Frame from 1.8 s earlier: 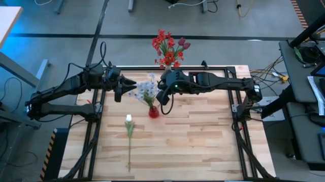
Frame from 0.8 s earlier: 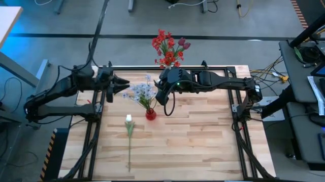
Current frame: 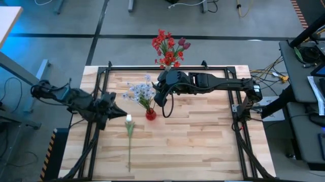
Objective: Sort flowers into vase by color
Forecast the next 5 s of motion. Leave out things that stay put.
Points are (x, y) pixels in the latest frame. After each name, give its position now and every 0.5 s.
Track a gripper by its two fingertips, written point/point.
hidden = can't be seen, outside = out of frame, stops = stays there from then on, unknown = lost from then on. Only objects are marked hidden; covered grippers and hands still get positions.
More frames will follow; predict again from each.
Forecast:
white tulip: (157, 99) (156, 99) (156, 100) (155, 101) (161, 104) (168, 108) (168, 108) (168, 107) (165, 103) (168, 102) (168, 102)
robot's left gripper: (127, 114)/(127, 114) (135, 114)/(135, 114) (138, 115)/(138, 115) (139, 116)/(139, 116) (139, 116)/(139, 116) (139, 115)/(139, 115) (139, 117)/(139, 117) (139, 118)/(139, 118) (139, 118)/(139, 118) (138, 125)/(138, 125) (127, 133)/(127, 133)
robot's right gripper: (154, 86)/(154, 86) (153, 87)/(153, 87) (151, 91)/(151, 90) (150, 94)/(153, 88) (151, 91)/(155, 85) (160, 83)/(160, 82) (181, 111)/(181, 111) (182, 110)/(182, 110) (175, 103)/(175, 103) (184, 114)/(184, 114) (198, 114)/(198, 114)

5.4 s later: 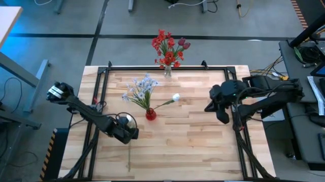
white tulip: (129, 139) (134, 138) (150, 129) (151, 107) (148, 98) (153, 103) (154, 99) (154, 96) (152, 95) (152, 95) (152, 98)
robot's left gripper: (128, 135)/(132, 135) (133, 136)/(134, 136) (151, 127)/(151, 127) (152, 103)/(152, 103) (147, 90)/(147, 90) (162, 110)/(162, 110) (168, 112)/(168, 112) (157, 96)/(157, 96) (155, 94)/(155, 94) (155, 95)/(155, 95) (153, 98)/(153, 98)
robot's right gripper: (204, 111)/(204, 111) (207, 110)/(206, 110) (211, 109)/(211, 109) (211, 107)/(211, 107) (211, 106)/(211, 106) stops

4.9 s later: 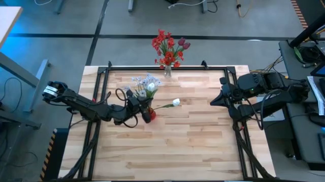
white tulip: (150, 97) (156, 102) (160, 105) stops
robot's left gripper: (153, 97)/(153, 97) (154, 100)/(155, 102) (155, 100)/(157, 104) (154, 105)/(156, 109) (143, 108)/(144, 110) (135, 109)/(135, 109) (131, 104)/(131, 104) (132, 100)/(132, 100) (130, 97)/(130, 97) stops
robot's right gripper: (210, 105)/(210, 105) (209, 105)/(209, 105) (208, 105)/(208, 105) (208, 105)/(208, 105) (208, 105)/(208, 105) (198, 100)/(198, 99) (192, 97)/(192, 97) (196, 94)/(196, 94) (205, 95)/(205, 95) stops

